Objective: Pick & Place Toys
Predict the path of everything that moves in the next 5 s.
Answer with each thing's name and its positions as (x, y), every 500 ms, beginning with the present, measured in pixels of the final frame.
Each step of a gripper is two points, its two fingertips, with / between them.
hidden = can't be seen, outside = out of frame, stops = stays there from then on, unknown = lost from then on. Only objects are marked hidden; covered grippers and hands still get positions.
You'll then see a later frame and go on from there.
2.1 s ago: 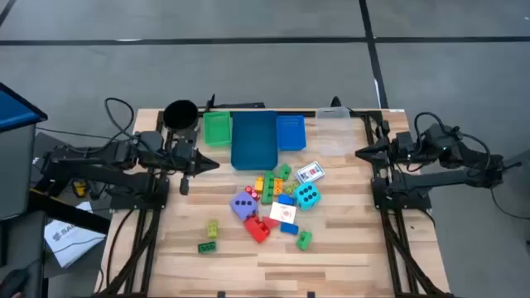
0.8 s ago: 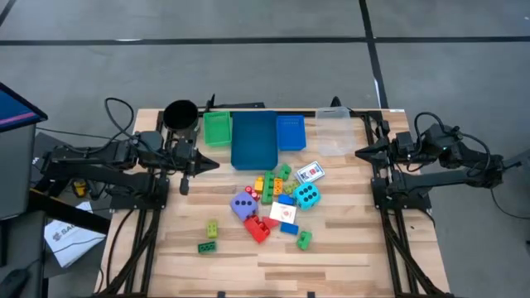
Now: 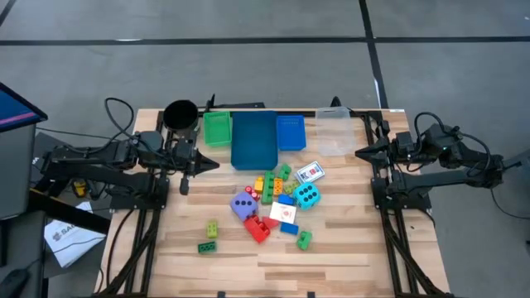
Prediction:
robot's left gripper: (220, 165)/(220, 165) (220, 165)/(220, 165) (220, 165)/(220, 165) (220, 165)/(220, 165) (220, 165)/(220, 165) (217, 152)/(217, 152) (212, 146)/(212, 147) (215, 148)/(215, 148) stops
robot's right gripper: (353, 155)/(353, 154) (353, 155)/(353, 154) (353, 155)/(353, 154) (353, 155)/(353, 154) (353, 155)/(353, 154) (354, 154)/(353, 153) (356, 150)/(355, 149) (342, 166)/(341, 164) (321, 163)/(321, 163) (331, 163)/(331, 163) (328, 176)/(327, 168)

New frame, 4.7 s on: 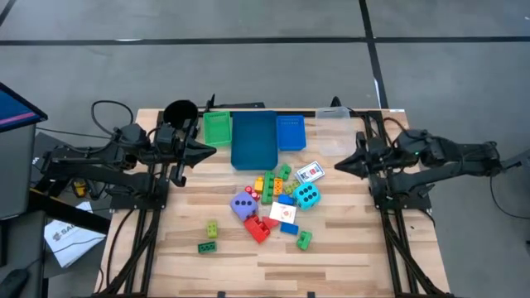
robot's right gripper: (333, 169)/(333, 167) (321, 173)/(321, 156) (320, 176)/(319, 157) (312, 188)/(311, 164) (309, 186)/(308, 162) (315, 192)/(312, 167) (308, 203)/(305, 180) (307, 209)/(303, 186) stops

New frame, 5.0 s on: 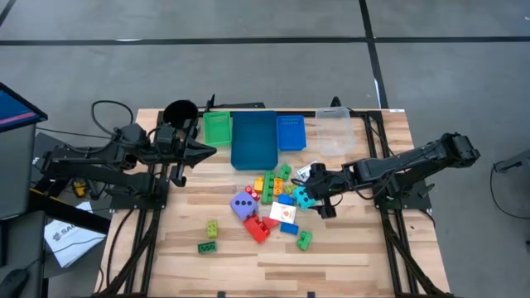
cyan foam die: (306, 196) (306, 196) (306, 196) (306, 196) (306, 195) (306, 194) (306, 191) (305, 188) stops
robot's right gripper: (308, 207)/(304, 185) (310, 204)/(305, 182) (309, 205)/(305, 182) (306, 205)/(302, 184) (303, 205)/(299, 185) (308, 199)/(305, 180) (308, 198)/(304, 179) (298, 196)/(297, 176) (305, 185)/(313, 168) (300, 190)/(315, 177) (304, 199)/(321, 189)

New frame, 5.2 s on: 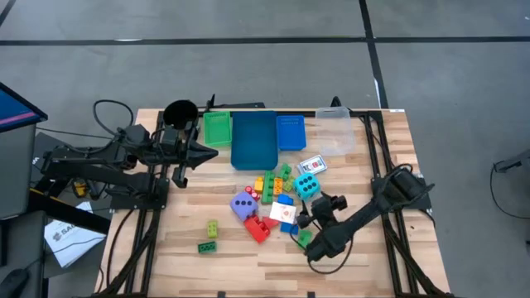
robot's right gripper: (303, 199)/(320, 191) (305, 197)/(323, 190) (299, 225)/(311, 210) (309, 252)/(319, 235) (306, 253)/(318, 239) (296, 246)/(310, 239) (301, 244)/(316, 237) (301, 247)/(316, 242) (297, 244)/(312, 239) (295, 243)/(310, 238) (293, 240)/(309, 236)

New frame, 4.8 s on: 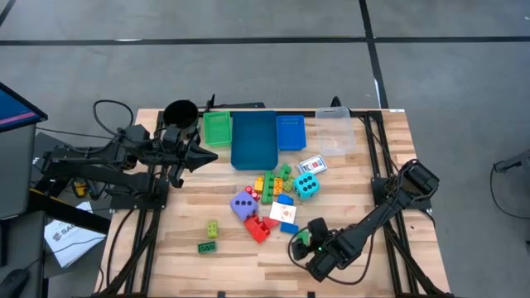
green toy brick: (303, 239) (302, 238) (299, 239) (296, 242) (296, 243) (291, 248) (290, 249) (287, 250) (283, 250) (282, 244) (265, 215)
robot's right gripper: (295, 242)/(310, 238) (291, 238)/(306, 235) (286, 243)/(301, 238) (282, 247)/(296, 241) (290, 243)/(305, 236) (288, 251)/(300, 244) (285, 252)/(296, 246) (286, 253)/(292, 249) (281, 250)/(283, 248) (277, 244)/(278, 243) (261, 217)/(262, 217)

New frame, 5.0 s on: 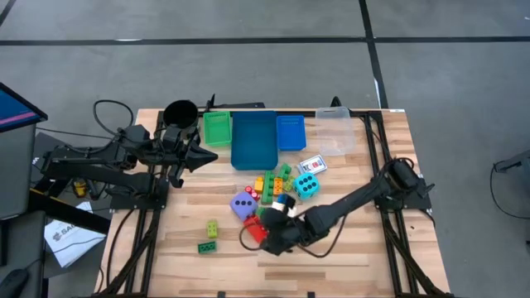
green toy brick: (265, 215) (262, 189) (260, 183) (263, 173) (265, 166) (265, 150) (267, 135) (274, 127) (275, 131) (283, 131) (318, 127)
robot's right gripper: (261, 217)/(262, 217) (258, 193)/(258, 193) (258, 188)/(258, 188) (264, 174)/(263, 174) (264, 173)/(263, 173) (258, 157)/(258, 157) (268, 125)/(268, 125) (277, 119)/(277, 119) (281, 124)/(281, 124) (285, 121)/(285, 121) (318, 123)/(318, 123)

